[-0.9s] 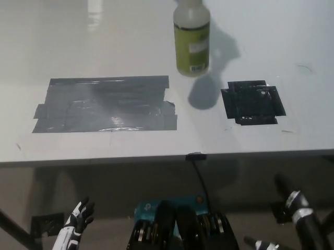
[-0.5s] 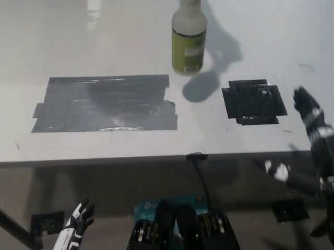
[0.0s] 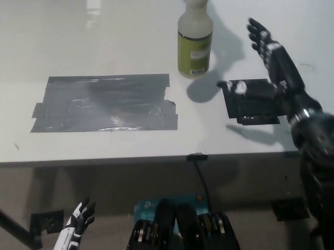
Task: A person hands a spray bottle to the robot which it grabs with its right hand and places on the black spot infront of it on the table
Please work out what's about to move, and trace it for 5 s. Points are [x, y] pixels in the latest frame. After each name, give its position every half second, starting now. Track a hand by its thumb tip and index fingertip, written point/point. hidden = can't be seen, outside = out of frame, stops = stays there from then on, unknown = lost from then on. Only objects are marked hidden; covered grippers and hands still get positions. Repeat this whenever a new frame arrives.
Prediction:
spray bottle with green label: [195, 35] [201, 37] [192, 35] [191, 29] [202, 24] [257, 27] [274, 42] [274, 53] [270, 60] [268, 63] [266, 64]
left robot hand: [88, 198]/[95, 204] [89, 197]/[95, 203] [89, 194]/[96, 199] [89, 189]/[96, 195] [90, 188]/[97, 193] [88, 188]/[94, 194] [86, 188]/[93, 194] stops
right robot hand: [218, 84]/[250, 19] [185, 55]/[214, 3] [167, 49]/[205, 5] [171, 40]/[201, 10] [181, 30]/[213, 6] [234, 28]/[269, 10] [252, 44]/[286, 29] [251, 56]/[285, 44] [246, 63]/[281, 52] [247, 77]/[280, 47] [247, 93]/[276, 50]

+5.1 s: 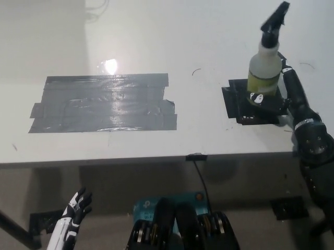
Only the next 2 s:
right robot hand: [247, 96]/[275, 52] [258, 91]/[290, 49] [284, 102]/[321, 52] [295, 161]/[333, 101] [245, 249]/[272, 183]

